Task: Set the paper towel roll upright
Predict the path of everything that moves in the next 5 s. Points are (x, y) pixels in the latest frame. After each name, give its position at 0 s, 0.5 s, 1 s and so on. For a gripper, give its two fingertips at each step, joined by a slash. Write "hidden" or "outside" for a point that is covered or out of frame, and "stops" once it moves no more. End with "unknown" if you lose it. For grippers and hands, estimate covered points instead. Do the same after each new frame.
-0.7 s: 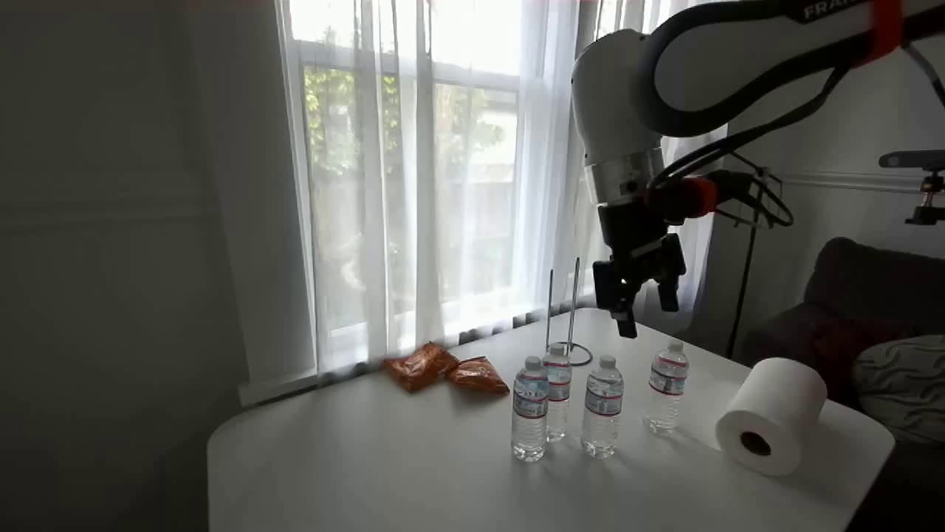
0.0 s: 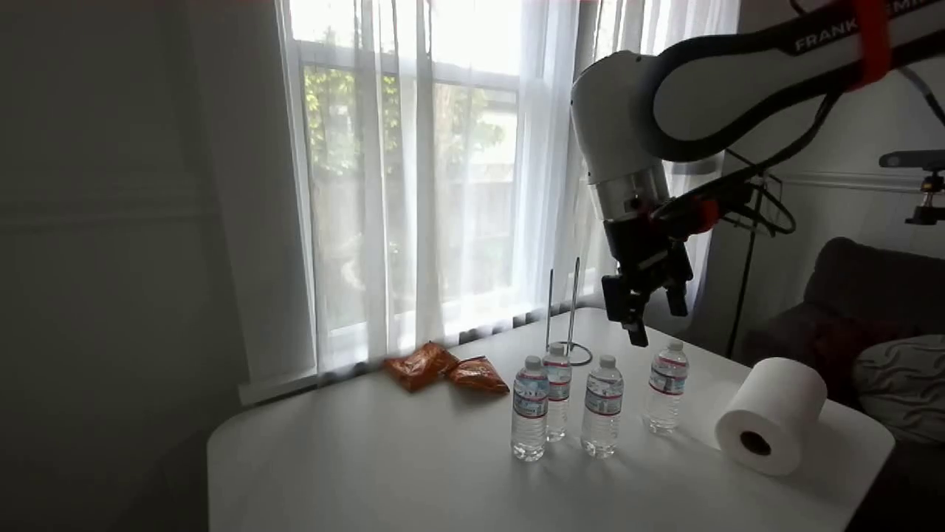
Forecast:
gripper: (679, 314)/(642, 342) (701, 338)/(668, 372) (738, 365)/(705, 400) (753, 377)/(720, 410) (754, 366)/(728, 406) (774, 384)/(752, 428) (772, 396)/(749, 439) (768, 401)/(745, 444) (769, 396)/(747, 439) (774, 393)/(756, 430) (769, 390)/(761, 406)

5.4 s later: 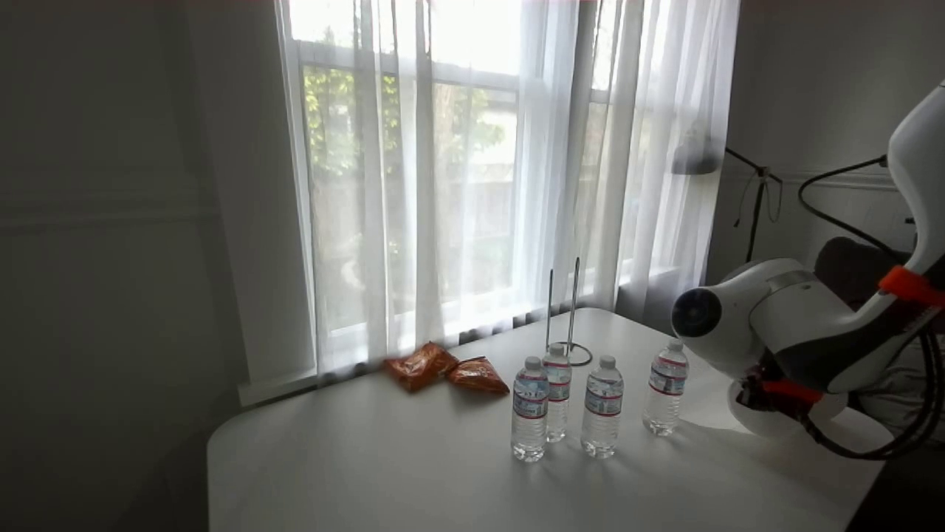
white paper towel roll: (783, 402) (779, 399) (776, 397) (767, 398) (755, 401) (746, 403) (753, 404) stops
gripper: (779, 380)/(773, 390) (787, 365)/(780, 375) (779, 358)/(770, 366) (769, 350)/(758, 354) (759, 349)/(749, 350) (766, 349)/(756, 350) (787, 350)/(770, 352) (814, 342)/(779, 349) (806, 334)/(771, 343) (816, 296)/(779, 304) (842, 259)/(800, 267)

